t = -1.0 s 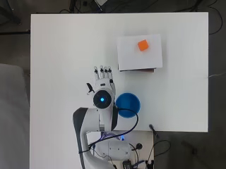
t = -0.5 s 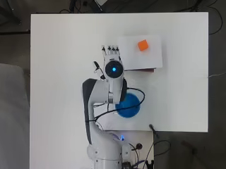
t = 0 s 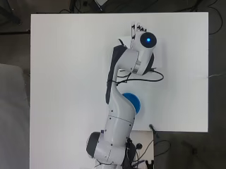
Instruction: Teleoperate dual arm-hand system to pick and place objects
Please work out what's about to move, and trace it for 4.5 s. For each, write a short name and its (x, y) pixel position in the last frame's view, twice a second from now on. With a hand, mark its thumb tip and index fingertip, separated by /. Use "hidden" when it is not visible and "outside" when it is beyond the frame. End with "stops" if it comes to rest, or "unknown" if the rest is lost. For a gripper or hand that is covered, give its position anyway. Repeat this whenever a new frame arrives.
orange cube: hidden hidden hidden hidden hidden (130, 91) (127, 100) (126, 102) (127, 102) hidden
five-fingered robot hand: (119, 39)/(133, 23) (128, 42)/(139, 30) (137, 46)/(144, 38) (132, 61)/(139, 53) (128, 77)/(134, 68) (124, 90)/(130, 82) (121, 98)/(128, 91) (119, 96)/(130, 87) (117, 88)/(133, 76) (115, 83)/(131, 69)

